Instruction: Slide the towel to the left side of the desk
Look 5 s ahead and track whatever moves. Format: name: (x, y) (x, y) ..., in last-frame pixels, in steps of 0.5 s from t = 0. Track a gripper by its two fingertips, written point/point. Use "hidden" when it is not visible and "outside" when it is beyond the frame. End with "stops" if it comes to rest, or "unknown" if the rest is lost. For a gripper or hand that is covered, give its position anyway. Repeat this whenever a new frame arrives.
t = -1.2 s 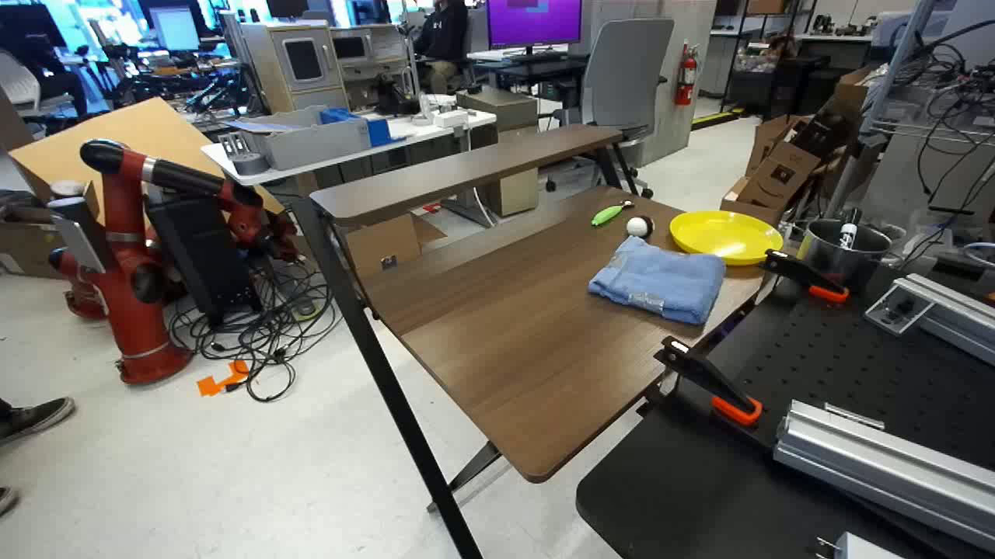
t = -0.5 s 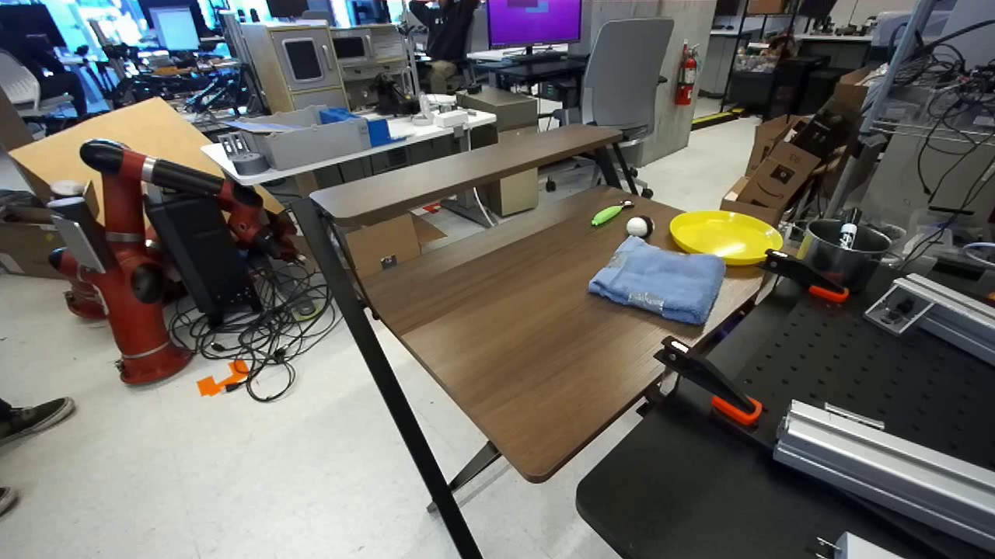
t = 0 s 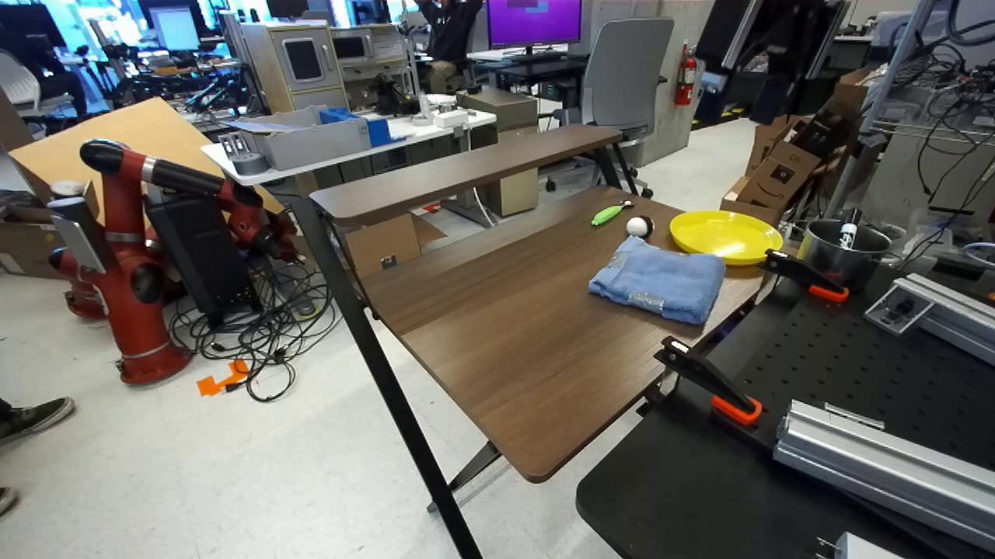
folded blue towel: (658, 279) (658, 279) (658, 279) (658, 279) (651, 279) (644, 278) (609, 286) (575, 290) (563, 292) (551, 294) (530, 298)
gripper: (760, 121)/(709, 122) (744, 167)/(696, 175) (718, 197)/(672, 207) (695, 229)/(652, 242) (687, 263)/(648, 280) (670, 265)/(632, 283) (636, 269)/(597, 289) (595, 270)/(553, 290) (560, 275)/(516, 297) (553, 278)/(509, 300) (533, 283)/(488, 305)

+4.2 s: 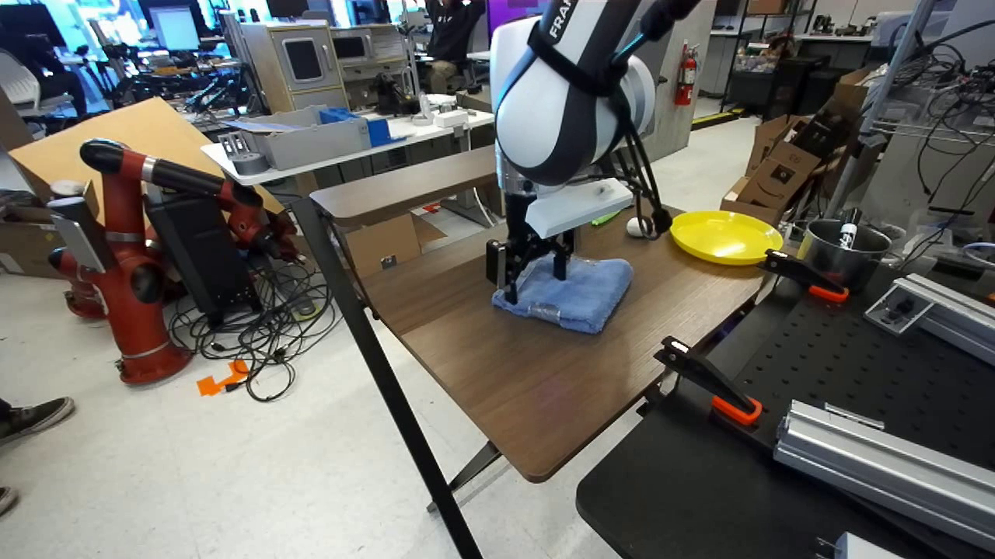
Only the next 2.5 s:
folded blue towel: (563, 292) (542, 296) (522, 300) (502, 305) (485, 311) (482, 311)
gripper: (558, 279)/(514, 301) (546, 279)/(502, 301) (525, 284)/(480, 306) (493, 296)/(444, 320) (478, 297)/(427, 320) (470, 283)/(416, 306)

